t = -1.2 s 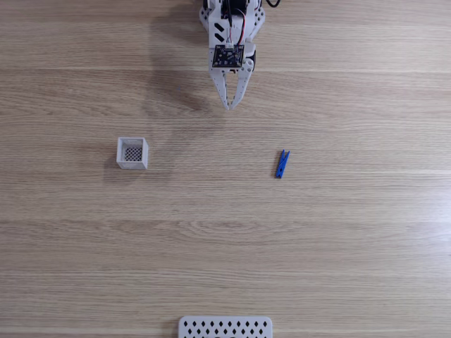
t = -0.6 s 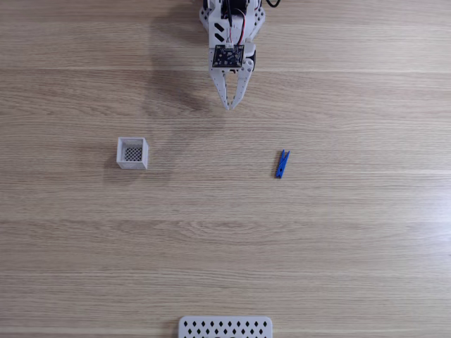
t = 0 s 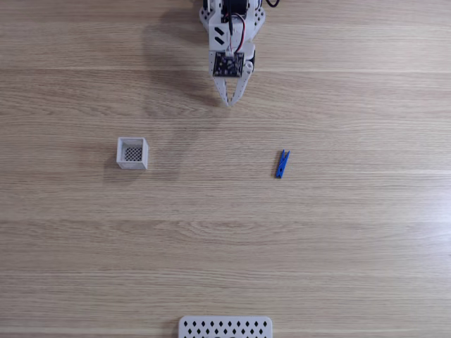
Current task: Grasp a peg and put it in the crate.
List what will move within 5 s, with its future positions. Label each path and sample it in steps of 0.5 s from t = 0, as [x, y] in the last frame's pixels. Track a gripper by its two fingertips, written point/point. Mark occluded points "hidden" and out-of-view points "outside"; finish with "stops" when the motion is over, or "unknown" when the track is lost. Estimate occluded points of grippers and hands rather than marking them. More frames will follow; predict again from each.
blue clothes peg: [283, 164] [283, 164] [283, 164] hidden hidden hidden hidden [196, 165] [117, 131] [127, 140] [131, 148]
gripper: [231, 101]/[231, 101] [247, 107]/[247, 107] [290, 139]/[304, 141] [276, 154]/[291, 157] [274, 154]/[288, 159] [275, 162]/[285, 166] [269, 167]/[272, 168] [192, 180]/[196, 181] [116, 124]/[119, 127] [126, 140]/[129, 142] [134, 147]/[137, 149]

